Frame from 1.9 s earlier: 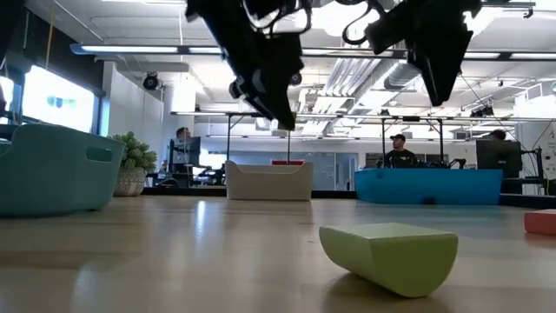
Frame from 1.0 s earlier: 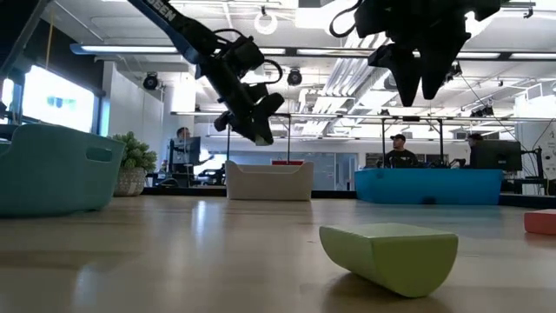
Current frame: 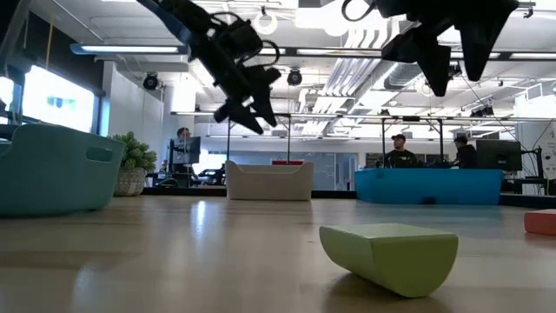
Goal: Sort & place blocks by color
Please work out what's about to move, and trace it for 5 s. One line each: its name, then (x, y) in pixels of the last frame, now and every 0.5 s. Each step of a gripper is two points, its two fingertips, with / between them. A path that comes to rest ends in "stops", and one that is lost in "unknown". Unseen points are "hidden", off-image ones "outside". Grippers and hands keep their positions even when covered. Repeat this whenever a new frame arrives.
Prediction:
red flat block: (549, 222) (549, 222) (549, 222) (549, 222) (549, 222) (550, 222) (552, 222) (554, 222) (509, 196) (393, 123) (308, 49)
robot's left gripper: (261, 131)/(273, 125) (244, 81)/(253, 69) outside outside outside outside outside outside outside (230, 17)/outside (221, 7)/outside
robot's right gripper: (471, 84)/(442, 97) (514, 77)/(467, 94) outside/(513, 143) outside/(516, 188) outside/(515, 203) outside/(523, 206) outside/(543, 232) outside/(554, 236) (541, 213)/(517, 211) (365, 124)/(360, 126) (285, 37)/(285, 41)

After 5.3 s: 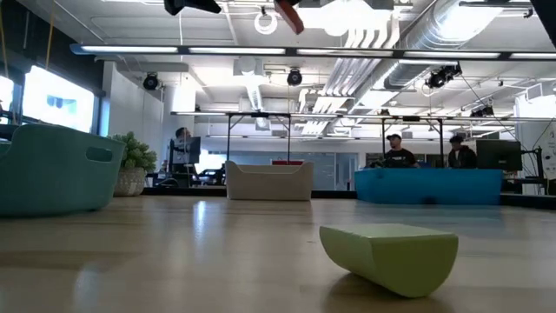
red flat block: (288, 15) (276, 3) hidden hidden hidden hidden hidden (176, 15) (119, 58) (78, 95) (61, 117)
robot's left gripper: (221, 11)/outside (241, 6)/outside outside outside outside outside outside (189, 21)/(187, 12) (136, 77)/(131, 72) (87, 115)/(80, 110) (65, 141)/(58, 138)
robot's right gripper: (276, 4)/(277, 10) outside outside outside outside outside outside outside outside outside outside/(229, 27)

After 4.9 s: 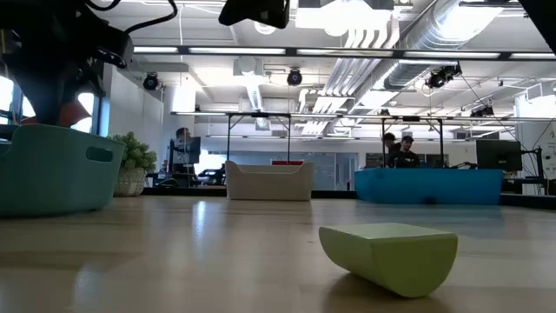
green half-cylinder block: (389, 256) (389, 256) (389, 256) (389, 256) (385, 256) (325, 235) (258, 206) (225, 161) (234, 136) (272, 148) hidden
robot's left gripper: (68, 136)/(61, 133) (57, 148)/(51, 145) (44, 144)/(39, 137) (41, 113)/(34, 97) (72, 32)/(59, 1) outside outside outside (192, 0)/outside (200, 10)/(206, 1) (208, 40)/(215, 31)
robot's right gripper: outside/(227, 22) outside/(258, 19) outside/(329, 59) (419, 180)/(351, 181) (433, 295)/(364, 259) (369, 265)/(347, 255) (261, 213)/(259, 211) (228, 170)/(232, 170) (230, 141)/(234, 141) (267, 150)/(270, 150) (277, 164)/(281, 165)

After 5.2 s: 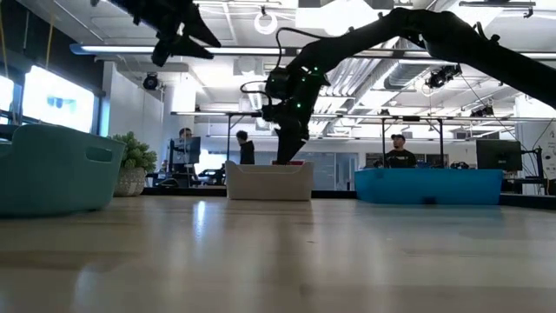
robot's left gripper: (212, 53)/(219, 44) (207, 59)/(211, 51) (176, 60)/(178, 52) (157, 68)/(157, 59) (154, 88)/(153, 80) stops
robot's right gripper: (279, 163)/(284, 164) (268, 130)/(274, 134) (254, 100)/(263, 110) (228, 63)/(238, 78) (257, 18)/(267, 33) outside outside (401, 12)/(401, 25) (419, 39)/(418, 54) (432, 65)/(428, 83) (434, 86)/(427, 105)

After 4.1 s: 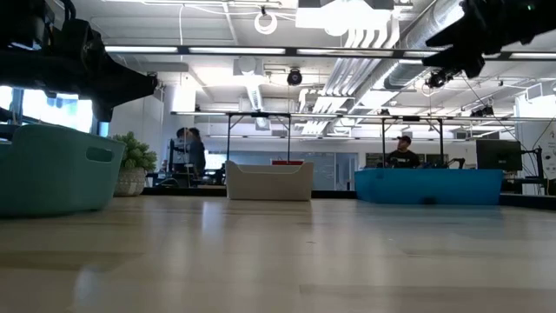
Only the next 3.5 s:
robot's right gripper: (423, 45)/(420, 62) (433, 67)/(429, 85) (434, 83)/(426, 103) stops

